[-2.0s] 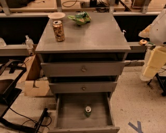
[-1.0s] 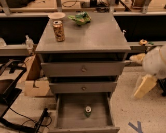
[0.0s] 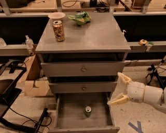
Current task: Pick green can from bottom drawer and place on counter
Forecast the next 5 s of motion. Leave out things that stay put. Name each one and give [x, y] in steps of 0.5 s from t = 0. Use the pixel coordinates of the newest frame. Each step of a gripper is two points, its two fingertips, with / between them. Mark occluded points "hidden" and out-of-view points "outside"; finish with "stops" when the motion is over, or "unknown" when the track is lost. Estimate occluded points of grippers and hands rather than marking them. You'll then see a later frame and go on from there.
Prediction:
robot gripper with yellow fingers: [118, 74]/[108, 103] [115, 76]/[105, 106] [114, 78]/[104, 107] [106, 83]/[99, 109] [101, 90]/[96, 114] [99, 95]/[95, 117] [96, 96]/[92, 118] [91, 98]/[88, 119] [88, 100]/[86, 119] [87, 102]/[86, 116] [87, 104]/[86, 113]

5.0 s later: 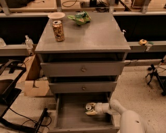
green can: [88, 110] [92, 108] [96, 106] [100, 101] [108, 92] [113, 85] [114, 81] [118, 64] [121, 48] [114, 37] [110, 25]
robot gripper with yellow fingers: [87, 104]/[86, 113] [90, 102]/[88, 111] [93, 99]/[92, 109] [99, 94]/[97, 104] [106, 85]/[104, 95] [112, 77]/[108, 87] [113, 73]/[109, 83] [117, 56]/[114, 65] [120, 39]/[116, 45] [113, 29]/[109, 35] [109, 18]/[105, 24]

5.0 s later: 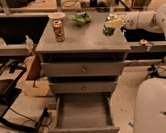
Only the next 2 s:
green can: [110, 25] [108, 21] [105, 25] [104, 29] [104, 30]
robot gripper with yellow fingers: [109, 18]/[105, 24] [107, 15]/[103, 21] [104, 19]/[100, 25] [103, 23]/[99, 29] [103, 23]/[99, 29]

